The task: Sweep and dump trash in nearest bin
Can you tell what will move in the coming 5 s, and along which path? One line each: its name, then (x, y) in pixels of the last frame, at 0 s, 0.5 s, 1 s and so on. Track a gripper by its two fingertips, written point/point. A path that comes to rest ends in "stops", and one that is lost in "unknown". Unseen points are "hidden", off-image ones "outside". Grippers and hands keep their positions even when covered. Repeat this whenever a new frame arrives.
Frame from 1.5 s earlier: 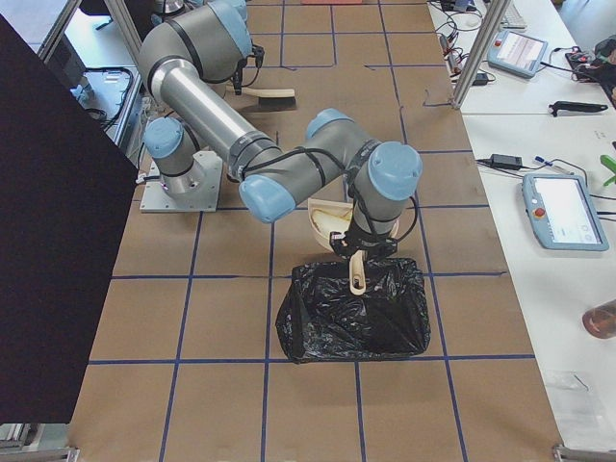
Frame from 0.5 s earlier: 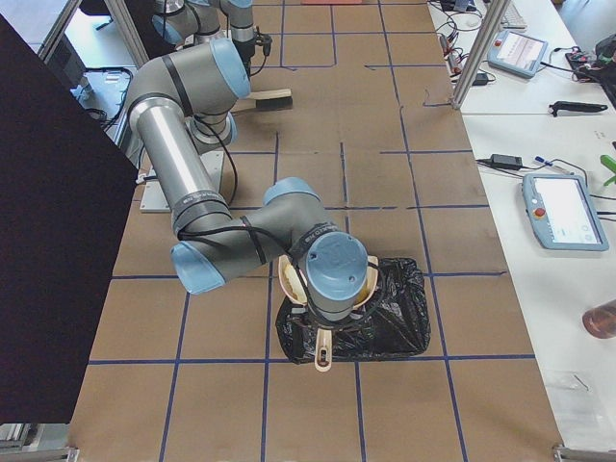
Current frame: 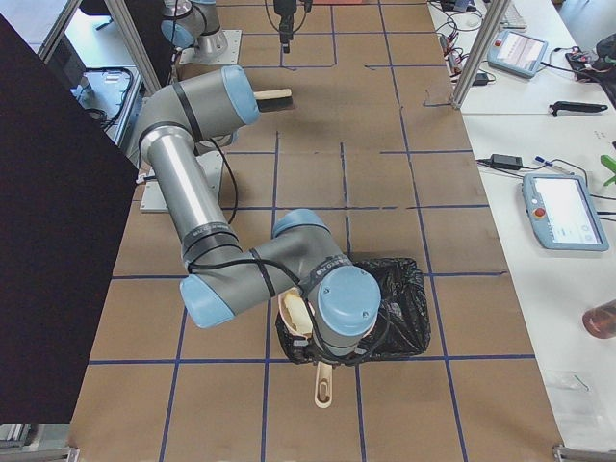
beige dustpan: (325, 320) (332, 319) (339, 317) (344, 312) (343, 302) (342, 300) (341, 302) (339, 303) (340, 306) (344, 310) (348, 314)
pale yellow square chunk: hidden hidden hidden (345, 300) (346, 297) (346, 293) (346, 293) (346, 293) (348, 295) (353, 302) (358, 307)
long cream-colored slice: (298, 314) (307, 309) (316, 305) (322, 299) (320, 290) (319, 288) (319, 287) (320, 286) (325, 286) (338, 289) (349, 291)
robot's left gripper: (289, 42)/(285, 54) outside/(313, 9) outside outside outside outside outside outside outside stops
robot's right gripper: (316, 360)/(331, 362) (316, 370)/(331, 373) (325, 359)/(340, 363) (334, 346)/(349, 351) (335, 328)/(349, 334) (332, 327)/(346, 335) (323, 329)/(337, 337) (320, 329)/(334, 338) (338, 319)/(353, 328) (345, 319)/(359, 328) (350, 330)/(366, 338)

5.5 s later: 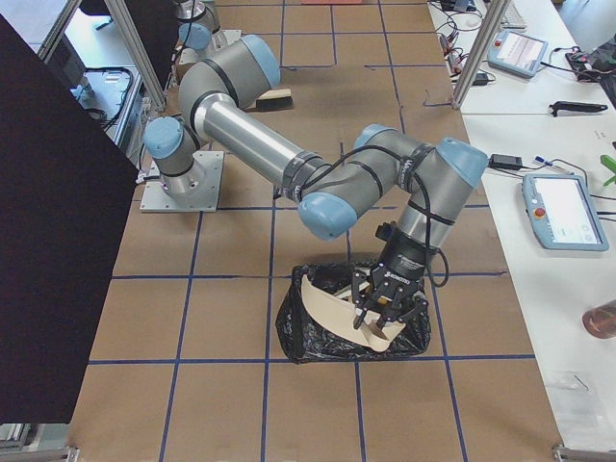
beige dustpan: (349, 315) (340, 278) (333, 243) (347, 211) (359, 177) (369, 141) (379, 106) (378, 94) (376, 84) (376, 88) (376, 92)
robot's right gripper: (354, 332)/(370, 339) (345, 288)/(361, 295) (312, 246)/(328, 253) (305, 210)/(317, 217) (328, 175)/(339, 182) (345, 131)/(352, 138) (345, 95)/(349, 101) (347, 75)/(349, 81) (346, 76)/(348, 82) (340, 83)/(341, 88) (345, 84)/(346, 90)

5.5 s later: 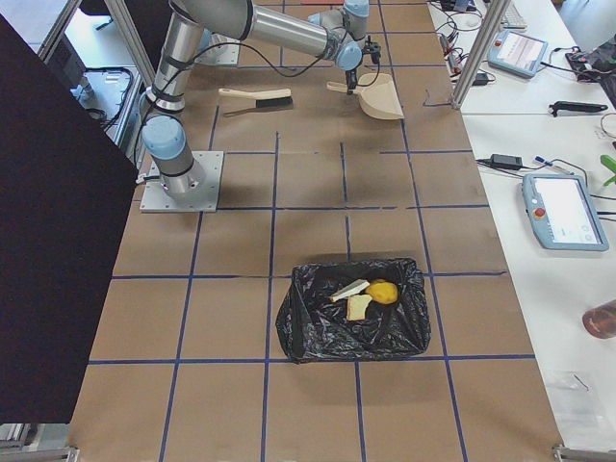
robot's right gripper: (348, 88)/(349, 94) (348, 90)/(349, 95) (351, 86)/(352, 96) (357, 73)/(359, 88) (355, 70)/(358, 87) (337, 76)/(340, 95) (317, 72)/(319, 91) (317, 68)/(319, 87) (323, 68)/(325, 87) (328, 69)/(331, 88) (328, 69)/(331, 89)

